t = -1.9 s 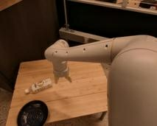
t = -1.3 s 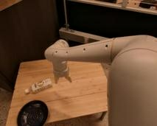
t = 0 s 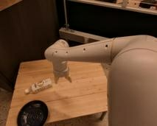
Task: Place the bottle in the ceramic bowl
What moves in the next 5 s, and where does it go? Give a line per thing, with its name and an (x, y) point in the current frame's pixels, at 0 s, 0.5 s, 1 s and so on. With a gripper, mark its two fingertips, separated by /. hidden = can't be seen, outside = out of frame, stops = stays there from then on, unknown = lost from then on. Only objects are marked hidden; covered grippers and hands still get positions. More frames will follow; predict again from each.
robot's right gripper: (55, 82)/(71, 80) (55, 82)/(71, 80) (56, 82)/(71, 80) (50, 82)/(64, 75) (44, 86)/(53, 74) (44, 86)/(52, 73) (45, 83)/(50, 69) (45, 80)/(42, 66) (45, 79)/(38, 67) (42, 82)/(35, 71) (41, 87)/(34, 77)

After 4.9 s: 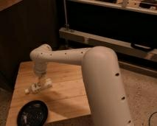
clear plastic bottle with white label: (39, 86) (39, 86) (39, 86) (39, 86) (38, 86) (38, 88) (39, 89) (35, 87) (30, 86) (23, 95) (20, 107)
robot's right gripper: (41, 86)/(34, 76) (41, 89)/(34, 79) (41, 90)/(35, 79) (39, 91)/(33, 81) (37, 90)/(33, 83) (34, 88)/(33, 88) (34, 89)/(34, 88) (36, 83)/(35, 83) (27, 85)/(27, 84) (14, 91)/(13, 90) (13, 103)/(12, 102)

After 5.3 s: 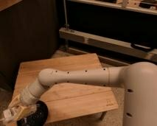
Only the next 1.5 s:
clear plastic bottle with white label: (18, 114) (20, 114) (22, 115) (23, 116)
robot's right gripper: (10, 113)/(10, 112) (12, 118)/(11, 116) (19, 123)/(13, 110) outside/(14, 108)

